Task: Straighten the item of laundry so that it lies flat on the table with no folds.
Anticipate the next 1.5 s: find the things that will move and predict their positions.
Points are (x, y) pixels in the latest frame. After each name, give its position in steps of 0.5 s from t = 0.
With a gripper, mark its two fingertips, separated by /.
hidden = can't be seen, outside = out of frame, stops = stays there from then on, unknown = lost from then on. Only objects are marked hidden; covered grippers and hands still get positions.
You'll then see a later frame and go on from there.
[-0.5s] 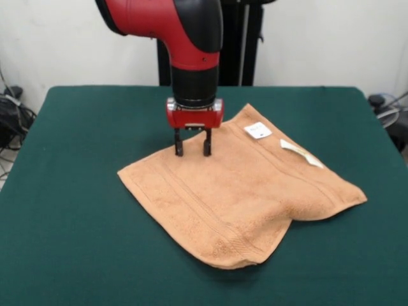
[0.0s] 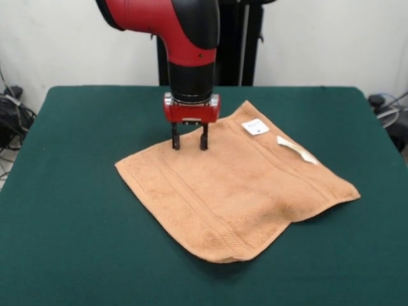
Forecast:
orange towel: (233, 182) (227, 173) (225, 169) (225, 169)
gripper: (202, 148)/(182, 148) (198, 132)/(179, 132) (196, 125)/(177, 125) (195, 110)/(175, 110)

